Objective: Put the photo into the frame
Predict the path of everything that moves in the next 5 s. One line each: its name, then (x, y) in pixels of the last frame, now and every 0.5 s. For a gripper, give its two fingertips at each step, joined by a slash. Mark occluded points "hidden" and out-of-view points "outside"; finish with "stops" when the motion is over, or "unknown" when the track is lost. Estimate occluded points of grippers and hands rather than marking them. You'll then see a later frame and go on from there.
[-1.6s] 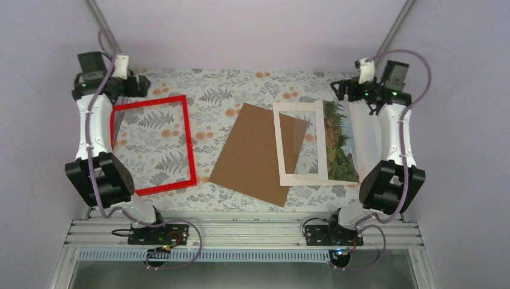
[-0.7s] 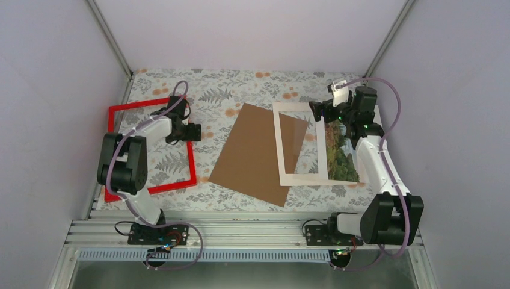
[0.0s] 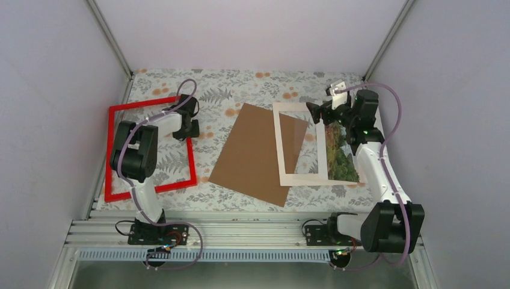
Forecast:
red wooden picture frame: (149, 146) (149, 146) (149, 146) (149, 146) (154, 132) (177, 119) (209, 111) (222, 96) (223, 75) (223, 54) (230, 55)
robot's left gripper: (183, 134)/(194, 133) (188, 122)/(192, 122) (180, 124)/(193, 123) (181, 136)/(192, 135) (187, 131)/(191, 130) (208, 92)/(211, 93) (238, 114)/(241, 116) (244, 119)/(246, 122) (232, 87)/(247, 102) (150, 5)/(185, 16) (123, 7)/(161, 10)
robot's right gripper: (307, 103)/(329, 91) (300, 105)/(319, 89) (293, 104)/(309, 86) (293, 106)/(309, 87) (291, 109)/(307, 89) (282, 106)/(294, 80) (264, 105)/(263, 81) (260, 104)/(257, 95) (261, 103)/(260, 99) (266, 91)/(268, 87) (285, 79)/(288, 78)

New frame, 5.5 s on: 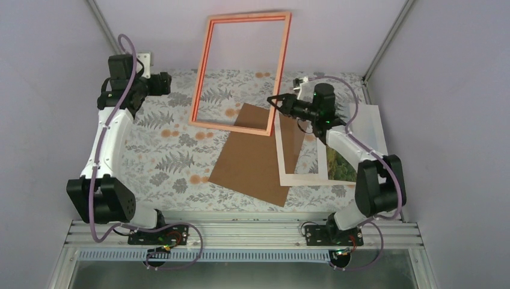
red wooden picture frame: (241, 73) (223, 95) (207, 116) (206, 125) (207, 127) stops
cream mat border: (315, 144) (315, 144) (315, 144) (315, 144) (315, 144) (315, 144) (315, 144) (315, 144) (315, 144) (310, 143) (303, 142)
landscape photo: (351, 142) (351, 142) (351, 142) (351, 142) (351, 142) (351, 142) (351, 142) (351, 142) (351, 142) (341, 140) (326, 137)
robot's left gripper: (147, 77)/(170, 78) (142, 106)/(161, 104) (146, 117)/(165, 115) (148, 122)/(166, 120) (145, 119)/(164, 118) (150, 103)/(171, 104) (230, 107)/(246, 114) (268, 126)/(281, 130) (281, 131)/(296, 134) stops
robot's right gripper: (267, 99)/(269, 100) (243, 121)/(244, 123) (236, 128)/(236, 131) (235, 136)/(239, 143) (233, 138)/(245, 146) (236, 138)/(252, 141) (293, 120)/(308, 121) (349, 133)/(369, 140) (362, 138)/(381, 146) (345, 144)/(363, 151) (332, 138)/(348, 143)

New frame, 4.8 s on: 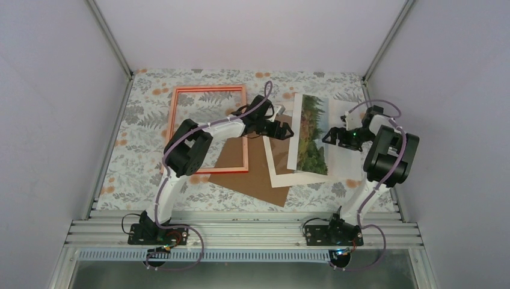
landscape photo: (326, 137) (325, 137) (325, 137) (326, 137) (317, 137) (313, 136) (309, 135) stops
clear plastic sheet: (321, 139) (321, 139) (321, 139) (322, 139) (316, 137) (313, 137) (309, 136) (307, 136) (302, 134) stops
robot's left gripper: (278, 132)/(293, 135) (276, 128)/(293, 130) (264, 128)/(284, 127) (272, 132)/(290, 131) (280, 133)/(295, 130) (280, 133)/(294, 129) (287, 133)/(298, 128) (288, 135)/(299, 130) (282, 130)/(290, 127) (273, 129)/(280, 127) (277, 128)/(277, 128)
robot's right gripper: (324, 140)/(340, 145) (349, 132)/(368, 137) (347, 139)/(367, 145) (343, 138)/(360, 143) (337, 134)/(351, 139) (338, 134)/(349, 138) (335, 133)/(344, 136) (333, 133)/(341, 136) (336, 136)/(338, 138) stops

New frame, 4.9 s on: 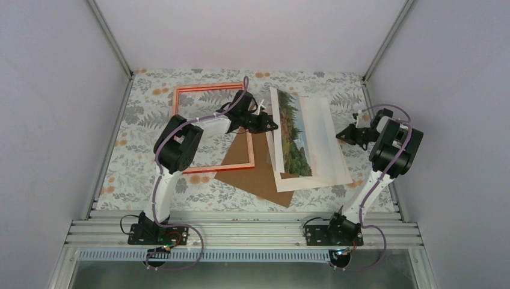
clear plastic sheet: (300, 133) (301, 131) (300, 130) (297, 130) (295, 130) (293, 132) (292, 133) (291, 134) (289, 135) (267, 132) (258, 131)
robot's left gripper: (277, 128)/(278, 128) (276, 128)/(276, 128) (277, 125)/(277, 125) (274, 123)/(274, 123) (272, 123)/(273, 123) (266, 131)/(268, 130) (264, 135)/(266, 134) (265, 137)/(266, 136) (264, 136)/(264, 136) (243, 127)/(243, 127) (224, 129)/(229, 127)
robot's right gripper: (336, 137)/(337, 138) (334, 136)/(340, 139) (326, 141)/(331, 143) (327, 150)/(332, 152) (331, 160)/(336, 162) stops

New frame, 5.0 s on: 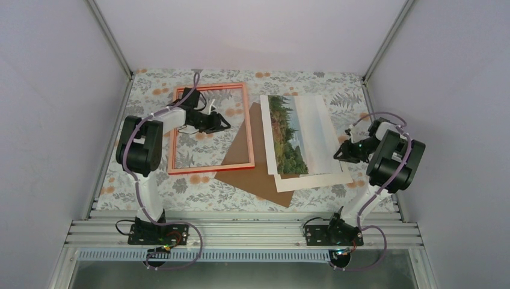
clear plastic sheet: (258, 131) (258, 130) (257, 129) (243, 129) (231, 129) (228, 129) (225, 128) (224, 128) (223, 127) stops
robot's left gripper: (224, 129)/(230, 127) (227, 127)/(233, 123) (233, 121)/(236, 118) (217, 122)/(217, 122) (205, 127)/(205, 127) (201, 125)/(201, 125) (199, 126)/(199, 126) (198, 125)/(198, 125) (197, 122)/(197, 122) (195, 123)/(196, 123) (192, 124)/(193, 124)
robot's right gripper: (334, 157)/(339, 159) (333, 139)/(339, 140) (330, 127)/(336, 128) (318, 126)/(324, 125) (298, 133)/(303, 132) stops

